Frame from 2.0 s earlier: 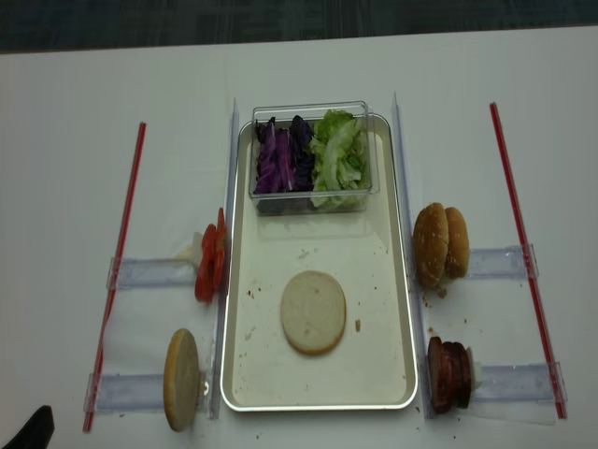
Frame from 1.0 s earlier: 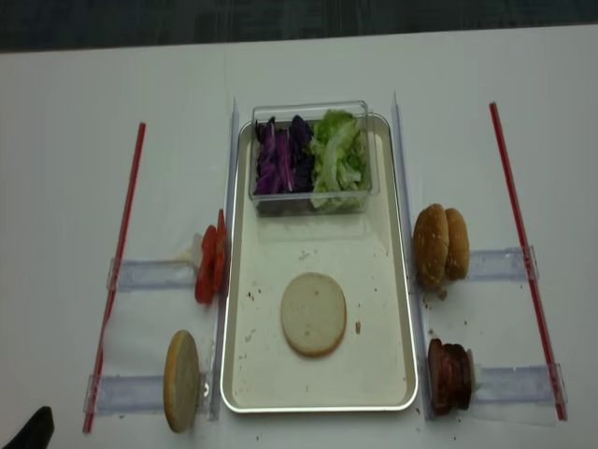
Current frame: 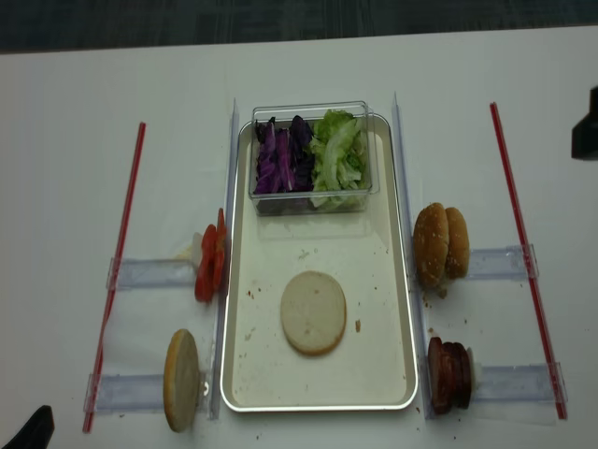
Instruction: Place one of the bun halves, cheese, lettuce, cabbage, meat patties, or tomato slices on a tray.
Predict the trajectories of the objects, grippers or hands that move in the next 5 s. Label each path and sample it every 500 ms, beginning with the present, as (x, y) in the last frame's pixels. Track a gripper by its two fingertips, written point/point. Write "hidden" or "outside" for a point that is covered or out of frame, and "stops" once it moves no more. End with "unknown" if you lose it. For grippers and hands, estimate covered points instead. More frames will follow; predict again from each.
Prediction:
right gripper: (589, 201)/(596, 220) (542, 128)/(596, 145) (514, 107)/(576, 123) (469, 90)/(525, 103) (364, 98)/(414, 101) (313, 125)/(360, 125) (309, 145)/(355, 144) (314, 152)/(351, 151) (326, 157)/(346, 157) (336, 160)/(343, 160) (338, 156)/(345, 156)

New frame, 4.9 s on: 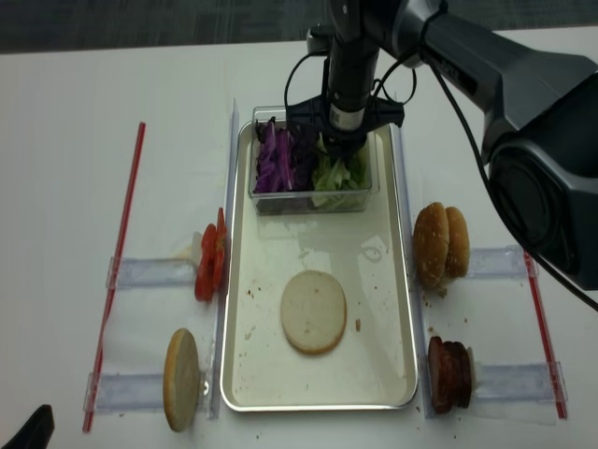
green lettuce leaf: (336, 156) (336, 150) (328, 136) (320, 122) (302, 129) (274, 159) (284, 220) (299, 266) (307, 285) (313, 298) (315, 302)
right gripper: (338, 158)/(345, 158) (338, 151)/(344, 151) (328, 135)/(335, 135) (318, 119)/(325, 119) (298, 125)/(305, 125) (267, 156)/(273, 155) (275, 222)/(281, 221) (291, 271)/(298, 270) (302, 292)/(308, 290) (308, 305)/(314, 304) (308, 312)/(319, 308)

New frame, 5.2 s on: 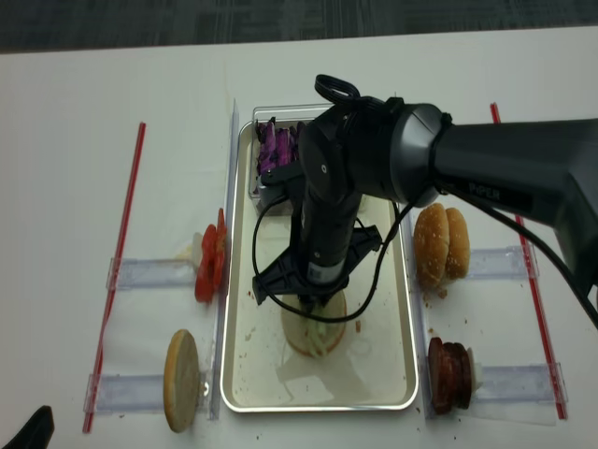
right gripper: (307, 314)/(321, 308) (297, 333)/(343, 310) (291, 314)/(341, 290) (281, 226)/(335, 208) (288, 141)/(343, 129) (377, 74)/(431, 70) (472, 37)/(529, 38) (493, 50)/(554, 51) (536, 105)/(594, 111) outside outside

